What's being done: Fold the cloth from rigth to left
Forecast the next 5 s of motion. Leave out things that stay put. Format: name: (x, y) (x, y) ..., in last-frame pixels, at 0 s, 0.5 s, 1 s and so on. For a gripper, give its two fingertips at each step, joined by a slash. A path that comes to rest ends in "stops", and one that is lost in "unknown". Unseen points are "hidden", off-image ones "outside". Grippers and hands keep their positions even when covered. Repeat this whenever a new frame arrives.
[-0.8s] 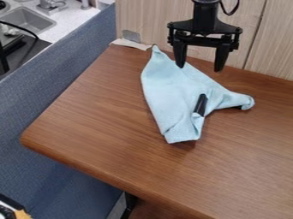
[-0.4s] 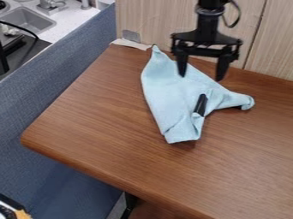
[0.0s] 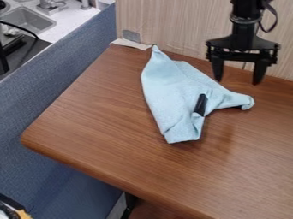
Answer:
light blue cloth: (184, 95) (184, 95) (185, 95) (187, 95) (195, 97) (203, 98) (195, 100) (191, 106) (191, 109) (191, 110) (195, 112)
black robot gripper: (218, 81)/(255, 85) (238, 97)/(271, 103) (239, 102)/(260, 106) (242, 106)/(252, 109) (253, 98)/(261, 100) (257, 76)/(265, 78) (224, 64)/(232, 65) (193, 90)/(200, 91) (174, 113)/(182, 114) (171, 124)/(178, 125) (163, 123)/(185, 125)

